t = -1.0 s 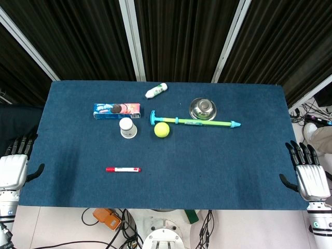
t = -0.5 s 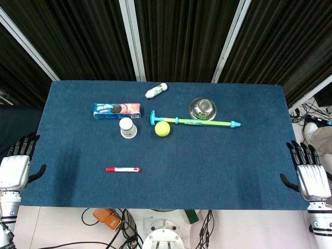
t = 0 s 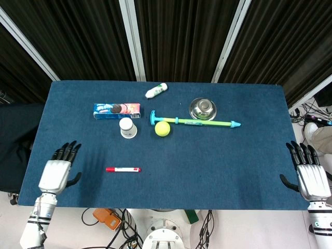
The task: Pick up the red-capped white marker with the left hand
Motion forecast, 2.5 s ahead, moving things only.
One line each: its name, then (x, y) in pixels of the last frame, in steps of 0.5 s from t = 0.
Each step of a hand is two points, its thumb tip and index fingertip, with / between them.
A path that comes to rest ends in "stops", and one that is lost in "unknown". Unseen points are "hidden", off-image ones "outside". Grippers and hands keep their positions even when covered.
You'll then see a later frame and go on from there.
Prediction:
red-capped white marker: (123, 170) (123, 170) (123, 170) (123, 170) (122, 169) (117, 162)
left robot hand: (80, 173)/(80, 144) (113, 176)/(116, 157) (118, 175)/(121, 161) (125, 174)/(127, 165) (127, 173)/(128, 165) (120, 165)/(122, 158)

